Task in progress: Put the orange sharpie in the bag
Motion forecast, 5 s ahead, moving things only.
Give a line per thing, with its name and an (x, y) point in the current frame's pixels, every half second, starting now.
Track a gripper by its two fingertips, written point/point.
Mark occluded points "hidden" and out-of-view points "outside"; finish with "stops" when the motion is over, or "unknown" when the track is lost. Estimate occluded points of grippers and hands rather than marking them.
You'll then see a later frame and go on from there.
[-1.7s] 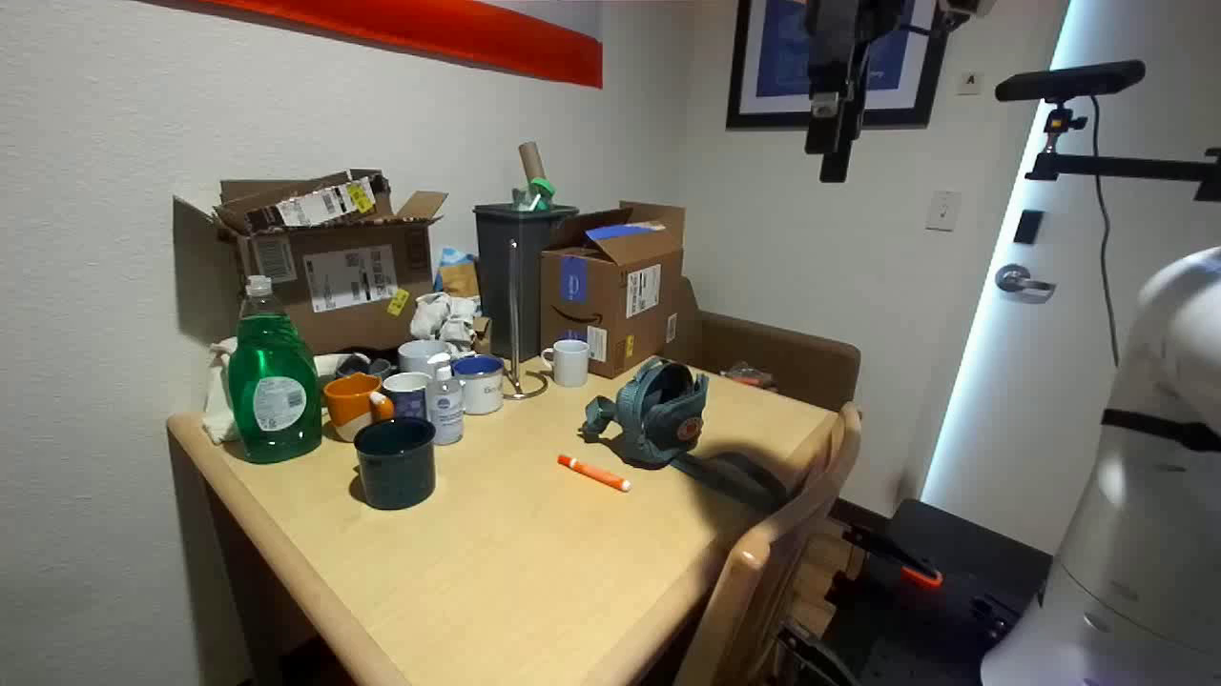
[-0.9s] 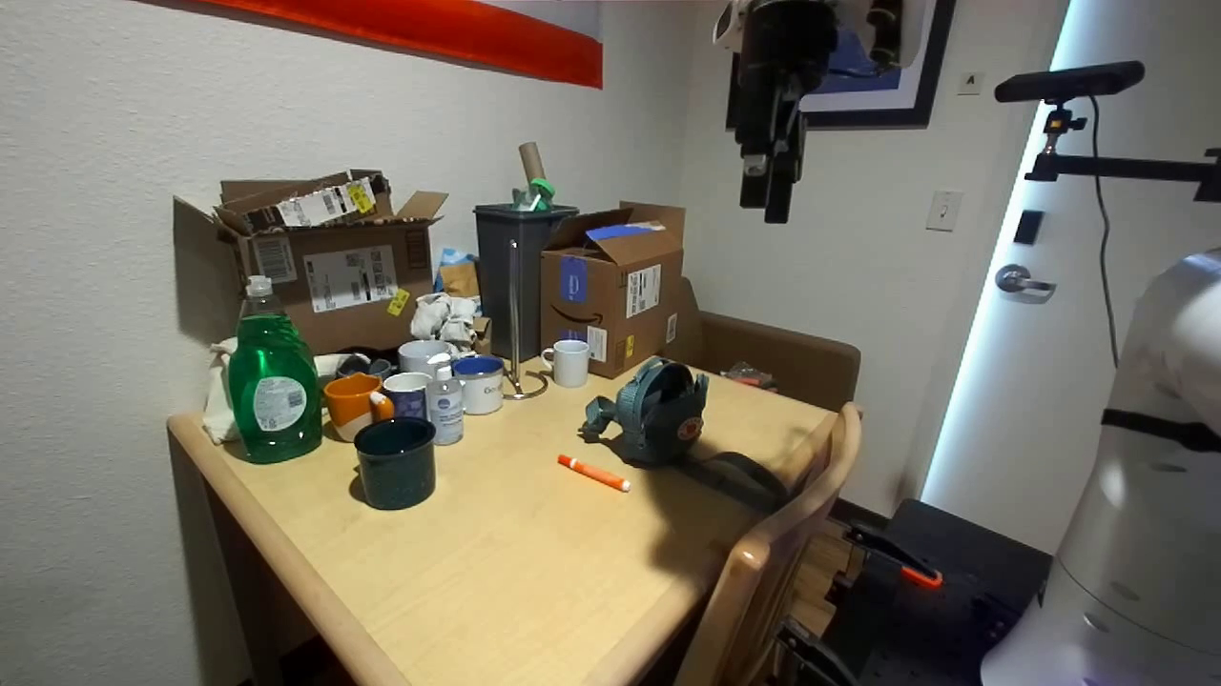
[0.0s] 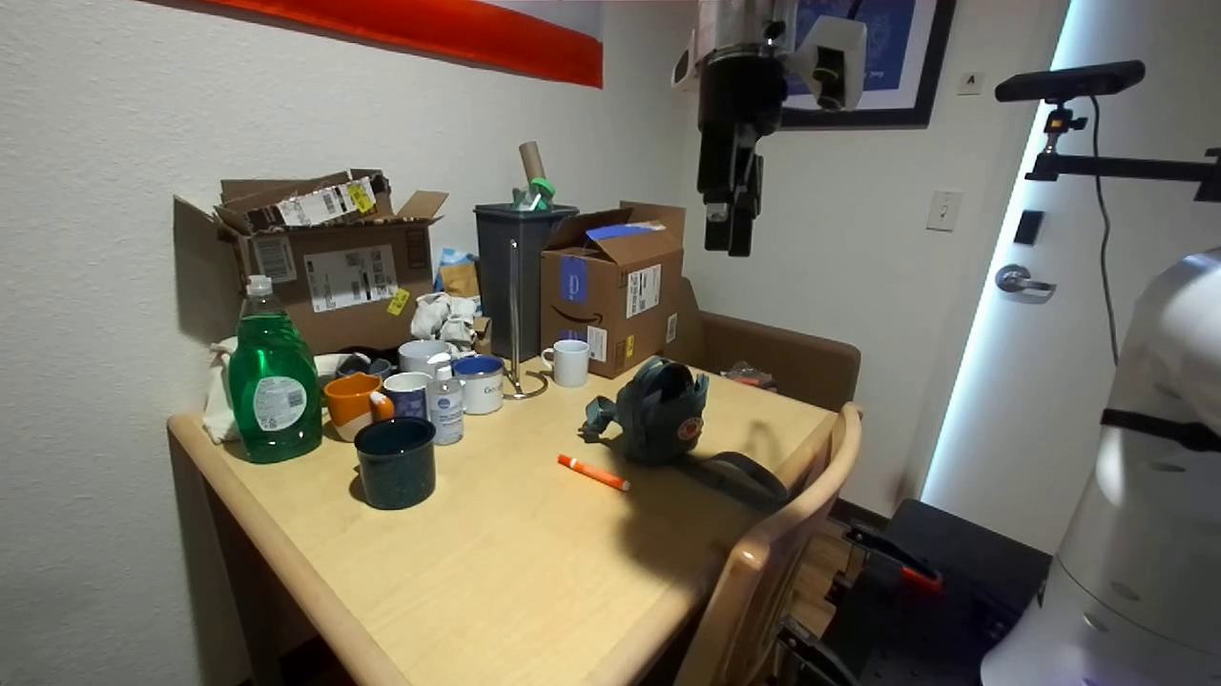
gripper: (734, 256)/(716, 250) (733, 258)/(715, 252) (705, 300)/(683, 301) (669, 347)/(643, 356) (656, 352)/(628, 362) (625, 396)/(592, 413) (624, 423)/(587, 441) (618, 428)/(580, 446) (617, 434)/(580, 453) (604, 440)/(572, 459) (600, 449)/(565, 468)

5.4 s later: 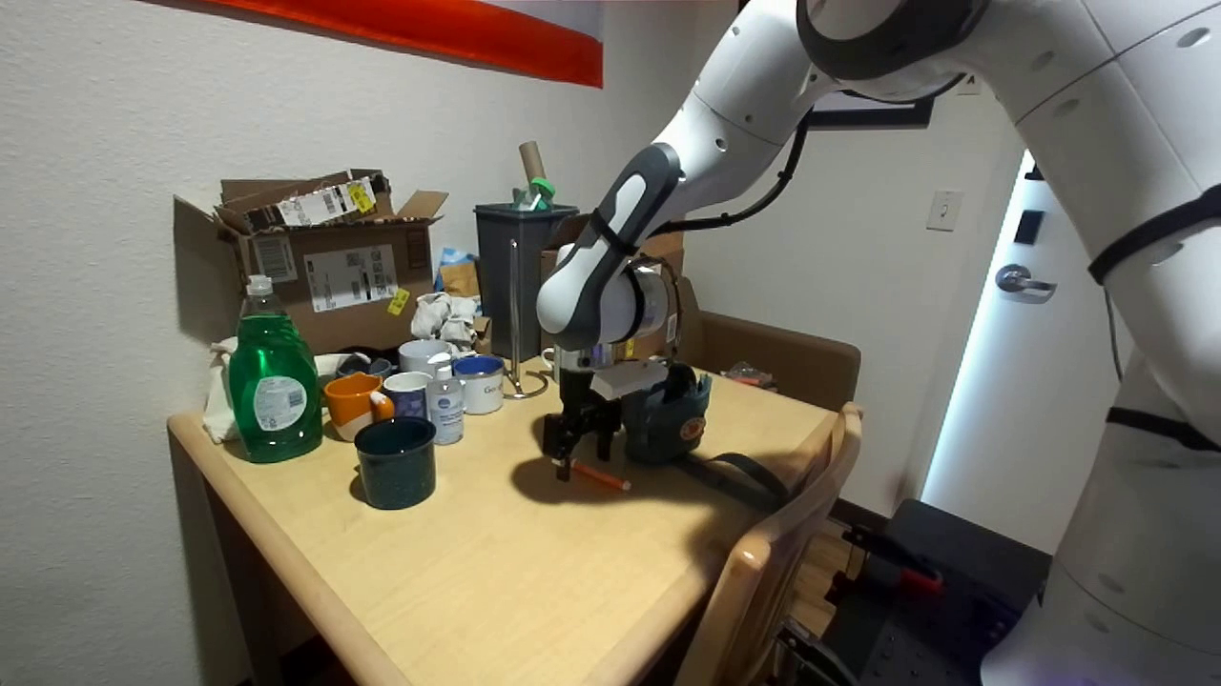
orange marker: (593, 473) (593, 473) (591, 475) (605, 424) (618, 374) (641, 341) (654, 334) (658, 334) (659, 335) (655, 343) (661, 347)
gripper: (601, 459)/(565, 477) (593, 464)/(571, 475) (583, 466)/(576, 470) (572, 434)/(565, 438) (594, 373)/(590, 377) (628, 339)/(627, 343) (636, 334)/(635, 338) (642, 339)/(645, 343) (639, 338)/(645, 342) (639, 345)/(646, 349) (643, 352)/(649, 355)

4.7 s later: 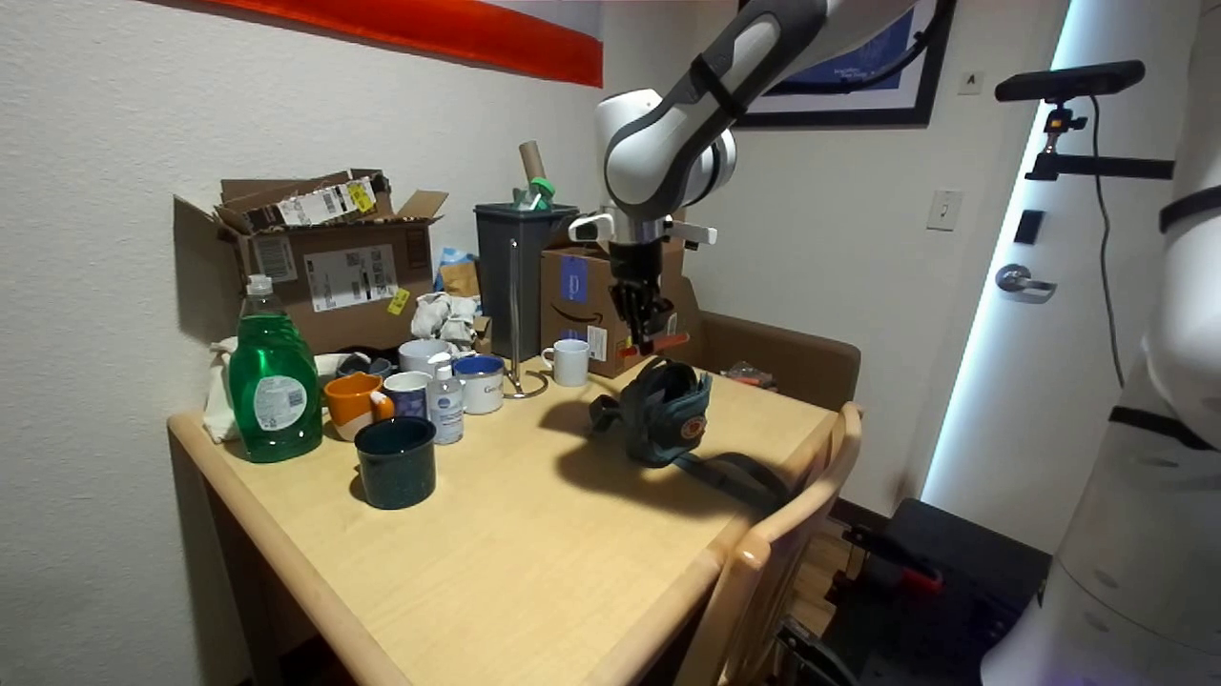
orange marker: (654, 345) (667, 348) (662, 349) (667, 355) (681, 355) (694, 368) (696, 380) (688, 378) (681, 378) (681, 379) hidden
gripper: (638, 349)/(645, 353) (652, 352)/(659, 356) (646, 352)/(654, 356) (648, 361)/(656, 365) (667, 354)/(674, 358) (686, 369)/(693, 373) (688, 386)/(696, 389) (680, 380)/(688, 383) (669, 381)/(677, 385) (670, 379)/(682, 384) (660, 360)/(695, 373)

